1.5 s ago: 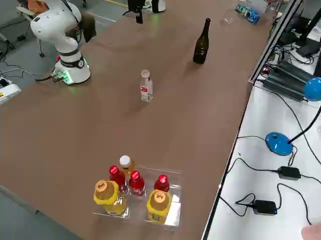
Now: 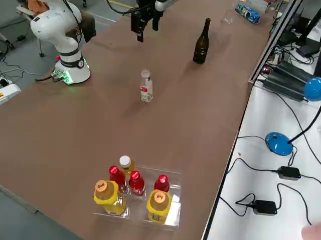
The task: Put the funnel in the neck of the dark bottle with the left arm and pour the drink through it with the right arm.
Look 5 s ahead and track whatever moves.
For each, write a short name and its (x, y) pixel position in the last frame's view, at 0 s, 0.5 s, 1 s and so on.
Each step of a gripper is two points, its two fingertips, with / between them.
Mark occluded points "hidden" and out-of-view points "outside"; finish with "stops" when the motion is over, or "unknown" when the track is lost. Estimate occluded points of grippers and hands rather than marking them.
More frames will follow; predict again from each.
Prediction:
clear plastic funnel: (229, 17) (229, 17) (229, 17) (229, 17) (229, 17) (233, 11) (237, 5) hidden hidden hidden (214, 3)
robot's left gripper: outside (234, 8)/(237, 0) (231, 14)/(234, 6) (229, 14)/(230, 11) (230, 13)/(230, 12) (236, 8)/(236, 7) outside outside outside outside (216, 0)/(216, 0)
robot's right gripper: (141, 41)/(155, 30) (137, 39)/(150, 29) (137, 38)/(149, 28) (127, 41)/(141, 30) (133, 42)/(142, 28) (138, 51)/(140, 34) (140, 71)/(129, 54) (148, 91)/(132, 80) (148, 101)/(132, 95) (145, 103)/(130, 97) (145, 100)/(132, 93)

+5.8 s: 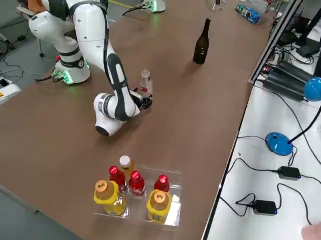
clear bottle with red label: (146, 88) (146, 88) (146, 87) (146, 87) (146, 87) (148, 85) (152, 81) (161, 67) (171, 52) (178, 36) (178, 20)
robot's left gripper: (217, 5)/(217, 5) (217, 5)/(217, 5) (215, 5)/(216, 5) (215, 5)/(215, 5) (214, 6)/(215, 5) (214, 7)/(214, 7) (215, 1)/(217, 1) outside (227, 2)/(225, 5) (224, 10)/(226, 13) (221, 4)/(224, 12)
robot's right gripper: (152, 96)/(139, 89) (152, 96)/(139, 89) (154, 93)/(142, 87) (154, 92)/(143, 87) (153, 90)/(146, 87) (152, 90)/(147, 87) (157, 86)/(151, 83) (161, 76)/(155, 72) (170, 61)/(165, 56) (182, 40)/(178, 34) (180, 22)/(178, 15)

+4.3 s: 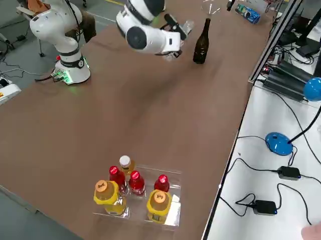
clear bottle with red label: (178, 43) (178, 26) (179, 10) (175, 2) hidden hidden hidden hidden hidden hidden hidden
robot's left gripper: (228, 8)/(228, 11) (220, 6)/(223, 12) (217, 6)/(224, 15) (209, 11)/(219, 20) (204, 12)/(215, 20) (204, 10)/(216, 17) (202, 13)/(213, 18) (200, 16)/(211, 20) (202, 17)/(210, 20) (204, 19)/(208, 20) (205, 19)/(208, 20)
robot's right gripper: (179, 48)/(174, 42) (182, 27)/(180, 20) (178, 14)/(177, 7) (177, 0)/outside outside outside outside outside outside stops

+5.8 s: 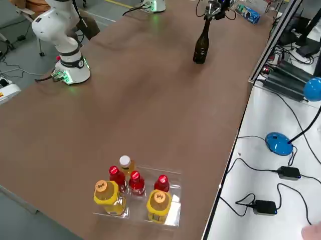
clear bottle with red label: hidden hidden hidden hidden hidden hidden hidden (194, 9) (192, 22) (175, 54) (164, 71)
robot's left gripper: (205, 18)/(209, 20) (205, 18)/(209, 20) (205, 18)/(208, 20) (205, 18)/(208, 20) (205, 18)/(208, 19) (204, 18)/(208, 19) (204, 18)/(208, 19) (204, 14)/(215, 19) (213, 9)/(225, 12) (226, 4)/(238, 6) outside
robot's right gripper: outside outside outside outside outside outside outside (194, 14)/(194, 8) (192, 26)/(189, 21) (178, 59)/(173, 52) (168, 77)/(162, 73)

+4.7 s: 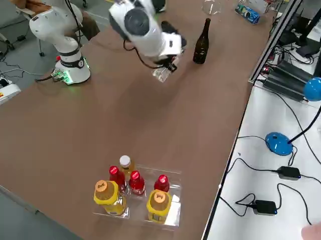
clear bottle with red label: (168, 67) (161, 75) (154, 83) (152, 85) (149, 86) (147, 87) (146, 88) stops
robot's right gripper: (172, 69)/(166, 64) (169, 81)/(163, 79) (159, 87)/(153, 85) (153, 89)/(147, 86) (152, 90)/(147, 86) (152, 91)/(146, 87) (152, 91)/(145, 87) (153, 93)/(144, 87) (151, 98)/(139, 90) (144, 102)/(132, 93) (138, 102)/(126, 89)

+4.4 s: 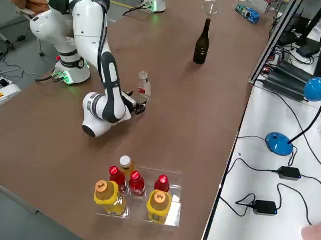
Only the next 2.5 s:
robot's right gripper: (146, 102)/(134, 93) (139, 102)/(126, 90) (136, 97)/(128, 80) (143, 80)/(143, 61) (143, 53)/(153, 38) (139, 37)/(153, 26)

